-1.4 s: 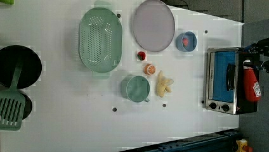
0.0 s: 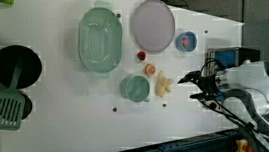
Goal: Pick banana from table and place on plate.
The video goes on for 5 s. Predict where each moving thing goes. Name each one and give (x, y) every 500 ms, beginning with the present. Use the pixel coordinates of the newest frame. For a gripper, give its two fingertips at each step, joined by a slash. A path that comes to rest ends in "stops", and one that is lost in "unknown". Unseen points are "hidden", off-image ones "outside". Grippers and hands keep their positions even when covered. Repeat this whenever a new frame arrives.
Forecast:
peeled yellow toy banana: (163, 84) (163, 84) (161, 84) (159, 84) (170, 86) (185, 88) (213, 77) (204, 52) (189, 38) (173, 31) (162, 25)
black two-finger gripper: (177, 83)/(190, 97) (171, 76)/(182, 89) (163, 78)/(172, 89) (154, 81)/(163, 90) (164, 83)/(172, 91) (178, 85)/(187, 92) (208, 73)/(217, 81) (198, 48)/(207, 55) (182, 34)/(191, 42) (167, 27)/(175, 36) (157, 18)/(167, 32)

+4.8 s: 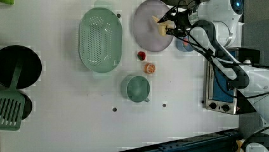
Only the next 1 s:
peeled yellow toy banana: (163, 26) (156, 30) (153, 33)
black two-finger gripper: (158, 22)/(166, 32) (159, 16)/(168, 33) (185, 19)/(195, 38)

